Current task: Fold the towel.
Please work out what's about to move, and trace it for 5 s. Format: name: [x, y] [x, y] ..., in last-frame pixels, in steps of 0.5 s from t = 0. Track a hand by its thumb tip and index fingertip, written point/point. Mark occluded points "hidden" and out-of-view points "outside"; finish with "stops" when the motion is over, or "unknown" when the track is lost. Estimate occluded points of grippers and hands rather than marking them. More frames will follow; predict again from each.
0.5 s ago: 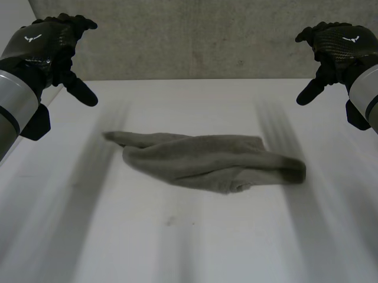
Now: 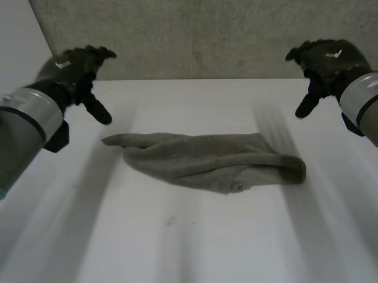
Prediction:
gray towel: [209, 160] [209, 160] [209, 160] [209, 160] [189, 155] [175, 156] [182, 176] [182, 176] [182, 176] [182, 176] [185, 174]
left hand: [108, 121]/[115, 55] [124, 138]/[132, 89] [140, 155]/[149, 123] [156, 172]/[166, 157] [150, 177]/[162, 161] [148, 188]/[163, 165] [159, 204]/[180, 159] [151, 168]/[171, 132] [139, 182]/[156, 157] [128, 196]/[141, 182] [123, 191]/[134, 182]
right hand: [299, 115]/[287, 58] [293, 133]/[282, 90] [287, 150]/[277, 121] [281, 168]/[272, 153] [264, 151]/[254, 137] [253, 148]/[240, 132] [269, 197]/[245, 161] [275, 203]/[257, 166] [265, 203]/[250, 173] [255, 203]/[242, 180] [252, 196]/[239, 173]

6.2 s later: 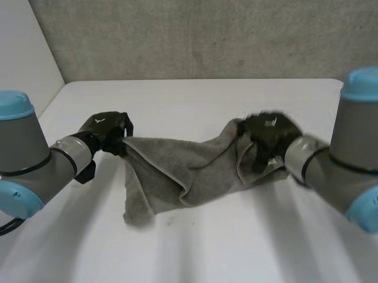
gray towel: [197, 167] [200, 167] [204, 167] [207, 167] [202, 171] [198, 175] [201, 144] [189, 113] [186, 116] [197, 133] [206, 146]
left hand: [123, 152]/[129, 139] [131, 154]/[138, 140] [140, 157]/[148, 141] [148, 160]/[157, 141] [146, 168]/[155, 151] [143, 176]/[153, 161] [141, 130]/[150, 114] [127, 114]/[137, 98] [119, 133]/[130, 116] [121, 146]/[131, 130] [122, 157]/[132, 141]
right hand: [258, 170]/[240, 133] [255, 161]/[239, 132] [252, 151]/[239, 131] [249, 141]/[239, 130] [233, 151]/[227, 137] [217, 160]/[216, 144] [243, 104]/[238, 89] [249, 104]/[239, 89] [252, 142]/[242, 127] [265, 168]/[255, 151] [276, 189]/[265, 170]

